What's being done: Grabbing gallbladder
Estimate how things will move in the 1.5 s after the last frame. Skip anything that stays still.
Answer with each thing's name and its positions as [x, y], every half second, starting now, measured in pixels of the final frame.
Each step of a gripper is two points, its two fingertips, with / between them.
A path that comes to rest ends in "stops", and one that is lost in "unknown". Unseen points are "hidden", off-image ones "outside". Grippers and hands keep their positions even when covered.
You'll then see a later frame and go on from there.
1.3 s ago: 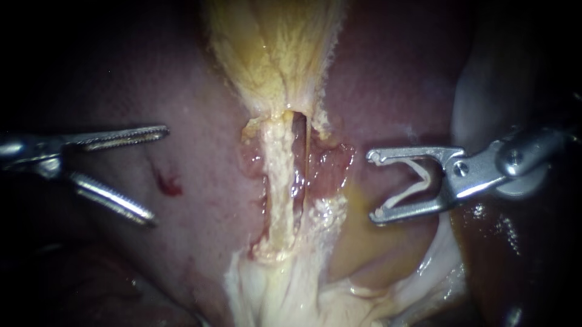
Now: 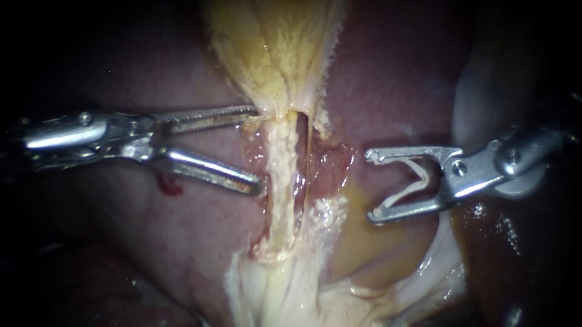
left gripper: [257, 111]/[262, 190] [275, 117]/[274, 144] [269, 120]/[267, 137] [229, 104]/[227, 120]

